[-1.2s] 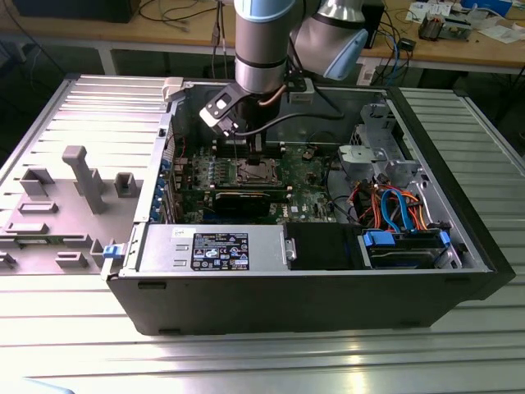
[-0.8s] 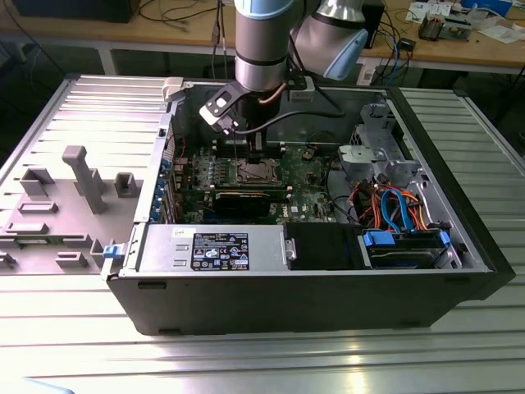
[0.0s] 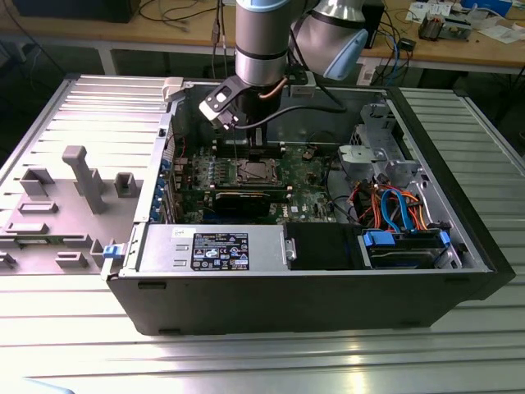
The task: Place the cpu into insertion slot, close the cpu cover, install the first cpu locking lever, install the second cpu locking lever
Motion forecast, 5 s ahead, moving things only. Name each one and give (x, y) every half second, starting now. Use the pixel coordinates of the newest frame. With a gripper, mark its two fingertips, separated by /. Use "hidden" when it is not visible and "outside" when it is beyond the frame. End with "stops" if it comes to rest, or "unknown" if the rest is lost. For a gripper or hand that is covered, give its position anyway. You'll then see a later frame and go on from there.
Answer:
gripper: (254, 159)/(254, 159) (254, 159)/(254, 159) (254, 159)/(254, 159) (254, 156)/(254, 156) (254, 153)/(254, 152) (255, 147)/(255, 146) stops

